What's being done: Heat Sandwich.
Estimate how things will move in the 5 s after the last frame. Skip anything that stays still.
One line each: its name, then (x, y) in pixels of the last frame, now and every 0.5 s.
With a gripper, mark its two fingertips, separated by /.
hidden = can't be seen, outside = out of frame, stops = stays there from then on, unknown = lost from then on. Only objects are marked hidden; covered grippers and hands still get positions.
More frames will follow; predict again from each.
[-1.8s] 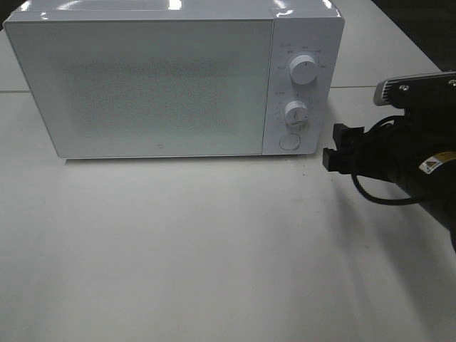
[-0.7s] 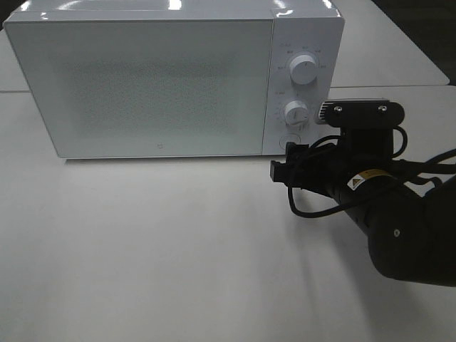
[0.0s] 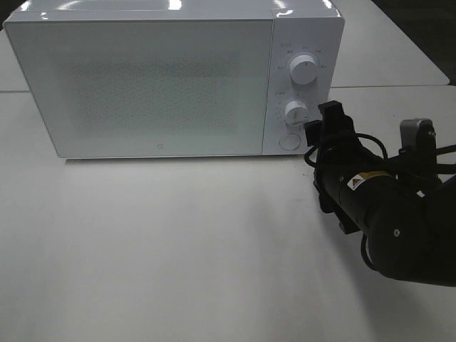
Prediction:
white microwave door: (151, 89) (151, 89) (151, 89) (151, 89) (151, 89) (151, 89) (151, 89) (144, 105) (112, 135) (84, 154) (78, 157)
right gripper: (310, 130)/(311, 135) (315, 148)/(315, 153) (308, 149)/(308, 154) (299, 147)/(299, 152) (290, 143)/(290, 148) (289, 141)/(289, 146) (289, 141)/(289, 146) (287, 140)/(287, 145) (286, 140)/(286, 145) (287, 139)/(287, 144) (291, 137)/(291, 142)

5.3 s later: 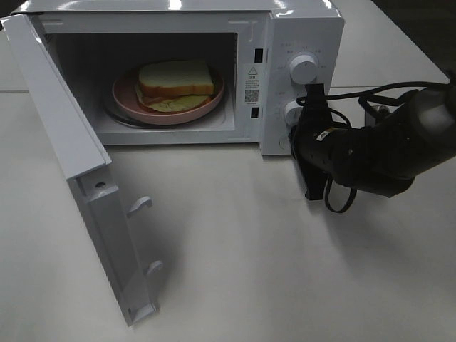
right gripper: (294, 135)/(294, 140) (288, 156)/(289, 160) (286, 185)/(289, 189) (293, 196)/(298, 200) (302, 202)/(308, 206) (314, 205)/(321, 209) (315, 229)/(326, 199) (303, 192)/(314, 170) (257, 167)/(265, 146) (222, 146)/(227, 126) (197, 138)/(201, 114)

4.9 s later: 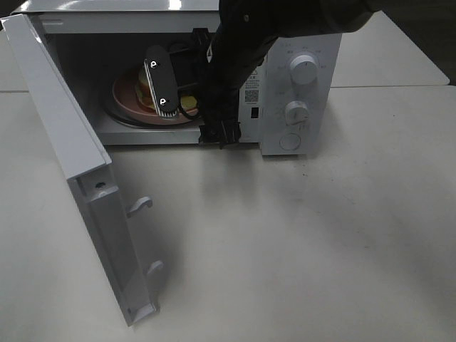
pink plate: (168, 95) (168, 95) (168, 94) (170, 93) (176, 94) (175, 98) (173, 102) (167, 106) (170, 114) (192, 128) (225, 142)
sandwich: (175, 86) (175, 86) (175, 86) (177, 85) (182, 86) (181, 90) (179, 94) (174, 96) (177, 104) (198, 117) (233, 130)
right gripper: (200, 140)/(204, 116) (186, 130)/(190, 109) (182, 125)/(185, 108) (182, 119)/(183, 113) (187, 119)/(188, 113) (194, 123)/(193, 117) (199, 126)/(198, 120) (204, 128)/(202, 122) (215, 135)/(213, 129) (241, 147)/(239, 141) (283, 162)/(281, 155)

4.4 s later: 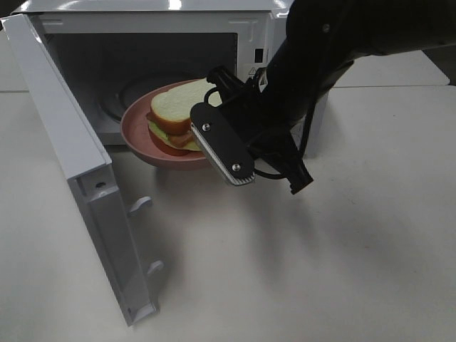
pink plate: (185, 125) (218, 139) (251, 154) (305, 158) (372, 155) (427, 149) (452, 150) (455, 158) (455, 166) (455, 166) (455, 174)
sandwich: (192, 115) (226, 127) (260, 140) (314, 145) (380, 144) (436, 139) hidden hidden hidden hidden hidden
right gripper: (233, 144)/(231, 138) (275, 159)/(272, 152) (316, 174)/(314, 167) (370, 180)/(368, 172) (431, 180)/(430, 172) (455, 181)/(455, 173) (455, 186)/(455, 179) (442, 188)/(444, 181) (427, 185)/(430, 178) (442, 178)/(445, 171) (432, 185)/(435, 178)

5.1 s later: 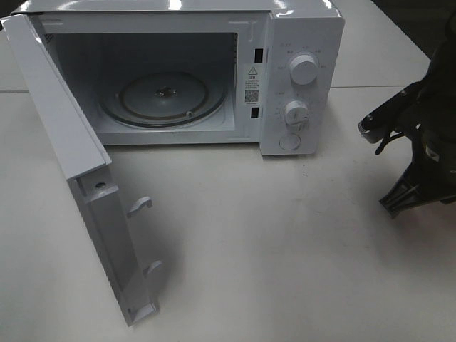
pink plate: (455, 176) (455, 185) (455, 194) (455, 202) (455, 205) (455, 209) stops
right gripper: (429, 187)/(432, 180) (425, 197)/(428, 191) (420, 207)/(423, 201) (417, 216)/(422, 207) (413, 224)/(424, 208) (410, 232)/(426, 208) (413, 227)/(431, 200) (421, 214)/(438, 186) (426, 207)/(442, 178) outside outside

